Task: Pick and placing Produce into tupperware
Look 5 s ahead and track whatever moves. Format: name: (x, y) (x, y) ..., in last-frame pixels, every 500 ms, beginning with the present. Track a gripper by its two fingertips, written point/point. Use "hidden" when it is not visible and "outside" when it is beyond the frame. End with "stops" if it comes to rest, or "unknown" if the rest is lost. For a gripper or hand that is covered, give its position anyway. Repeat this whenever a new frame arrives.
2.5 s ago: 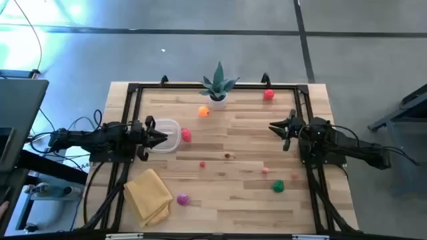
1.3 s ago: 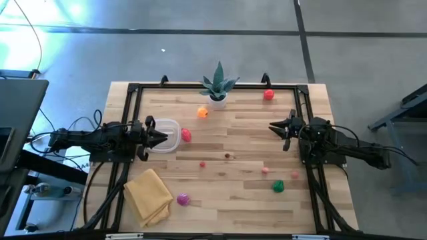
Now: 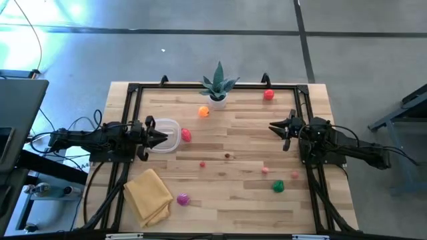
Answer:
clear plastic tupperware: (163, 135) (163, 135) (163, 135) (163, 135) (163, 135) (163, 135) (163, 136) (171, 143) (180, 148) (191, 152) (197, 155)
pink oval toy fruit: (186, 135) (186, 135) (186, 135) (186, 135) (186, 135) (186, 135) (187, 135) (194, 136) (201, 135) (203, 132) hidden
robot's left gripper: (168, 137)/(168, 139) (168, 137)/(168, 139) (168, 137)/(168, 139) (160, 124)/(159, 126) (161, 118)/(162, 120) (169, 128)/(170, 129) (172, 140)/(173, 141) (183, 152)/(184, 153) (192, 157)/(193, 159) (203, 159)/(203, 160) (211, 165)/(211, 167)

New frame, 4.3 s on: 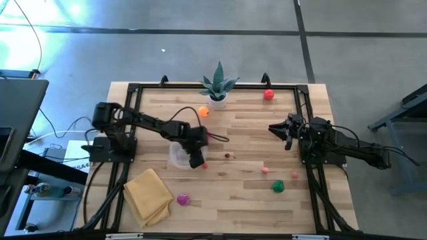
clear plastic tupperware: (188, 152) (196, 153) (200, 157) (200, 157) (202, 158) stops
small red berry: (205, 165) (207, 169) hidden (211, 176) (212, 177) stops
robot's left gripper: (201, 158)/(201, 160) (210, 162)/(210, 164) (211, 166)/(211, 167) (214, 167)/(214, 169) (220, 166)/(220, 168) (218, 157)/(219, 159) (204, 140)/(205, 142) (189, 132)/(190, 135) (186, 139)/(185, 141) (171, 127)/(171, 129) (170, 130)/(170, 132)

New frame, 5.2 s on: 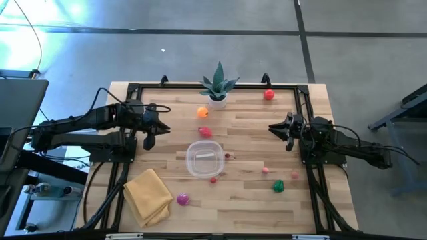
robot's right gripper: (268, 129)/(268, 127) (271, 121)/(271, 119) (283, 109)/(283, 107) (285, 102)/(289, 101) (276, 123)/(284, 123) (281, 128)/(290, 128) (281, 128)/(289, 127) (277, 133)/(285, 133) (276, 132)/(283, 133) (276, 131)/(284, 131) (273, 132)/(280, 133)

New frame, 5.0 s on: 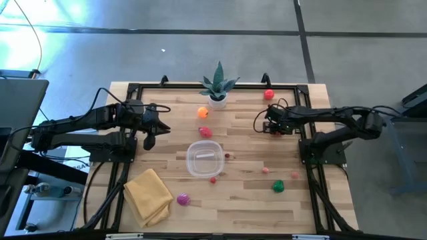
toy strawberry: (278, 131) (278, 131) (278, 131) (278, 131) hidden (228, 127) hidden hidden hidden hidden hidden
robot's right gripper: (273, 132)/(280, 133) (273, 132)/(280, 133) (274, 132)/(280, 133) (270, 129)/(275, 128) (243, 120)/(247, 117) (221, 133)/(222, 127) (204, 150)/(205, 144) (207, 159)/(207, 153) (209, 160)/(209, 155) stops

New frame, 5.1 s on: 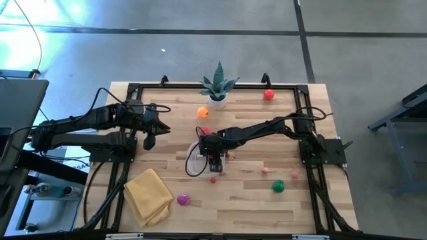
robot's right gripper: (210, 163)/(210, 155) (209, 162)/(210, 154) (216, 157)/(217, 147) (232, 144)/(235, 135) (238, 134)/(242, 126) (251, 101)/(259, 95) (271, 84)/(280, 83) (262, 84)/(272, 83) (263, 89)/(273, 87) (265, 96)/(275, 94) (262, 97)/(271, 97)

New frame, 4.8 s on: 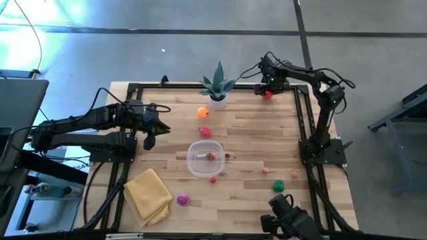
red toy apple: (267, 95) (265, 93) (264, 92) (264, 92) (264, 91) (264, 91) (261, 93) (258, 95) (255, 96) (239, 112) (221, 131)
robot's right gripper: (262, 96)/(272, 96) (259, 94)/(268, 94) (259, 94)/(268, 94) (259, 93)/(268, 93) (258, 93)/(268, 93) (257, 95)/(267, 95) (258, 96)/(267, 96) (254, 96)/(263, 95) (246, 100)/(254, 97) (232, 107)/(238, 100) (215, 137)/(217, 127)

